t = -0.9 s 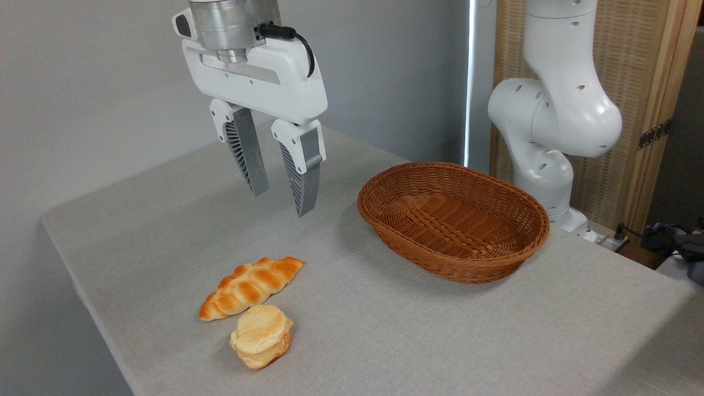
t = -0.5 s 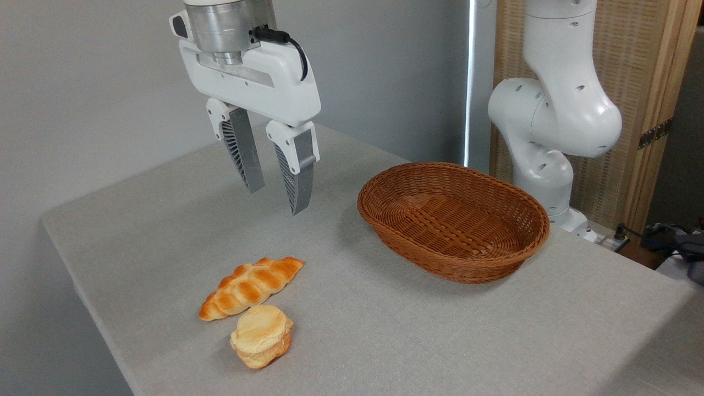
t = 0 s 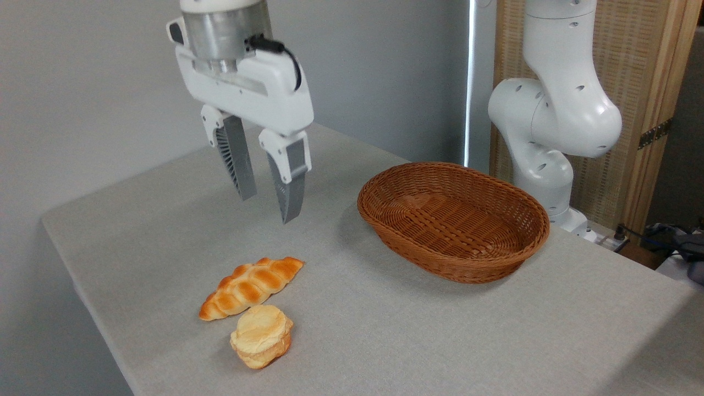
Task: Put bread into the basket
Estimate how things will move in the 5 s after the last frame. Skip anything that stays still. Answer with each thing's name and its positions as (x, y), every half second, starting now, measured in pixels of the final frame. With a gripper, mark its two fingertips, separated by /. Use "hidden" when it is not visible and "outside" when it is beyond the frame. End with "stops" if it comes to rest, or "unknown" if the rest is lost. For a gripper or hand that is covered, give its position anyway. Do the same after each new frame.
long golden croissant bread: (251, 287) (251, 287) (251, 287) (251, 287) (251, 287) (251, 287) (252, 286) (269, 261) (322, 193) (396, 187) (425, 195)
white gripper with grey fingers: (249, 197)/(290, 220) (227, 225)/(260, 253) (233, 242)/(263, 267) (240, 259)/(265, 282) (246, 276)/(268, 296) (247, 277)/(267, 295) (249, 276)/(267, 291) (267, 251)/(282, 263) (319, 185)/(334, 196) (392, 179)/(406, 189) (419, 188)/(432, 198)

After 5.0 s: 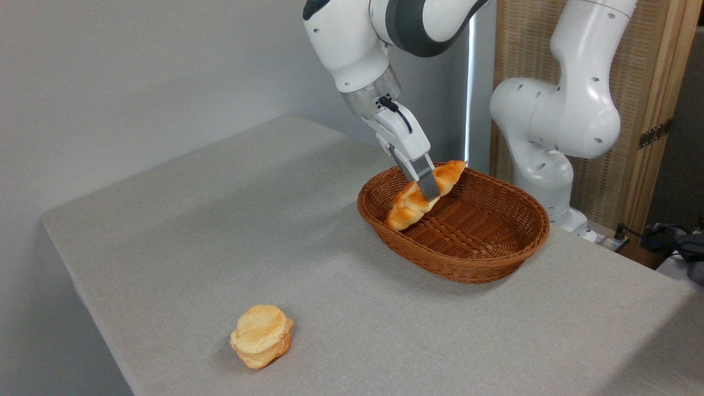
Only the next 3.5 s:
long golden croissant bread: (425, 195) (426, 195) (428, 202) (431, 209) stops
white gripper with grey fingers: (419, 188)/(432, 198) (420, 188)/(433, 198) (370, 174)/(388, 191) (320, 161)/(344, 184) (277, 160)/(304, 188) (261, 165)/(292, 192) (263, 171)/(299, 195) (265, 173)/(300, 197)

